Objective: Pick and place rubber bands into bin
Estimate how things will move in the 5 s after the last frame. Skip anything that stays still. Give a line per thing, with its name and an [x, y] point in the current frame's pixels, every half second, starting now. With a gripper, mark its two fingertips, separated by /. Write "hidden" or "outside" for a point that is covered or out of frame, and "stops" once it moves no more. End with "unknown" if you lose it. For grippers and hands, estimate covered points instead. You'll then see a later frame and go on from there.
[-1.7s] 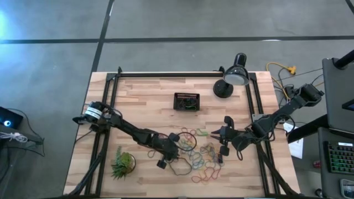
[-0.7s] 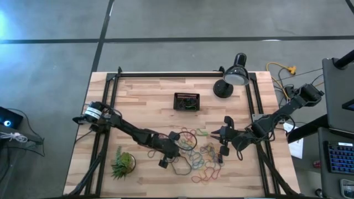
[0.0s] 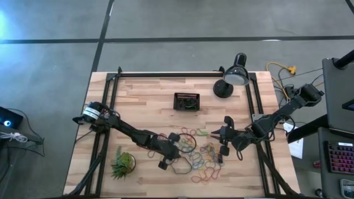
black rubber band: [181, 165] [181, 165] [181, 165] [181, 165] [181, 165] [181, 165] [183, 159] [184, 158] [183, 162] [180, 153] [184, 136]
robot's left gripper: [180, 157]/[180, 157] [181, 158]/[181, 158] [181, 158]/[181, 158] [181, 157]/[181, 157] [182, 155]/[180, 159] [180, 156]/[180, 157] [184, 152]/[184, 152] [189, 144]/[189, 144] [183, 155]/[183, 155] [184, 144]/[184, 144] [189, 132]/[189, 132]

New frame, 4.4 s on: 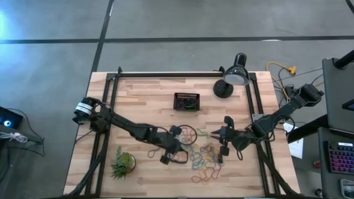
black rubber band: [179, 156] [183, 140] [188, 123] [189, 105] stops
robot's left gripper: [183, 150]/[183, 150] [188, 132]/[188, 132] [190, 120]/[190, 120] [189, 93]/[189, 93] [189, 93]/[189, 93] [187, 97]/[187, 98] [187, 97]/[188, 100] [178, 116]/[179, 119] [169, 132]/[169, 135] stops
robot's right gripper: [211, 136]/[211, 134] [211, 136]/[212, 133] [211, 135]/[212, 133] [211, 136]/[211, 133] [211, 135]/[212, 133] [211, 135]/[212, 133] [211, 135]/[212, 132] [207, 137]/[207, 135] [198, 135]/[199, 132] stops

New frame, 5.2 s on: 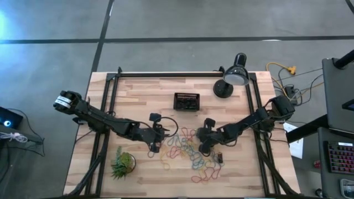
robot's left gripper: [169, 130]/[169, 133] [169, 130]/[169, 133] [169, 130]/[169, 133] [169, 131]/[169, 133] [170, 131]/[170, 134] [165, 131]/[165, 133] [161, 134]/[161, 136] [163, 132]/[163, 135] [163, 128]/[163, 128] [168, 129]/[168, 129] [164, 128]/[164, 128]
robot's right gripper: [198, 134]/[199, 133] [198, 126]/[198, 126] [191, 117]/[191, 117] [190, 103]/[190, 103] [190, 105]/[191, 103] [187, 115]/[187, 110] [190, 136]/[189, 133] [194, 140]/[194, 137] stops

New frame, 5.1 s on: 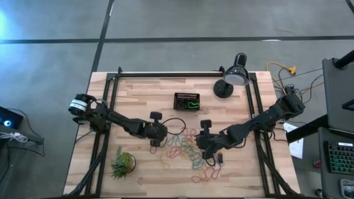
red rubber band: [161, 139] [161, 139] [161, 138] hidden hidden hidden hidden hidden [166, 128] stops
robot's left gripper: [164, 127]/[164, 128] [164, 126]/[164, 128] [164, 126]/[164, 128] [163, 125]/[163, 125] [165, 119]/[165, 119] [169, 122]/[169, 122] [169, 125]/[169, 127] [168, 124]/[168, 127] [166, 125]/[167, 128] [164, 130]/[164, 131] [165, 135]/[165, 135]

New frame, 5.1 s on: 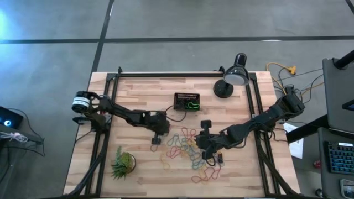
red rubber band: [166, 128] [168, 122] [170, 119] [171, 118] [178, 118] [188, 103] [186, 103] stops
dark purple rubber band: [157, 144] [156, 142] hidden hidden [158, 137] stops
robot's left gripper: [166, 135]/[166, 135] [169, 124]/[169, 124] [166, 117]/[166, 117] [173, 116]/[173, 116] [178, 112]/[178, 112] [183, 98]/[183, 98] [183, 92]/[183, 92] [183, 95]/[183, 95] [183, 97]/[184, 101] [168, 121]/[167, 126] [163, 133]/[163, 137]

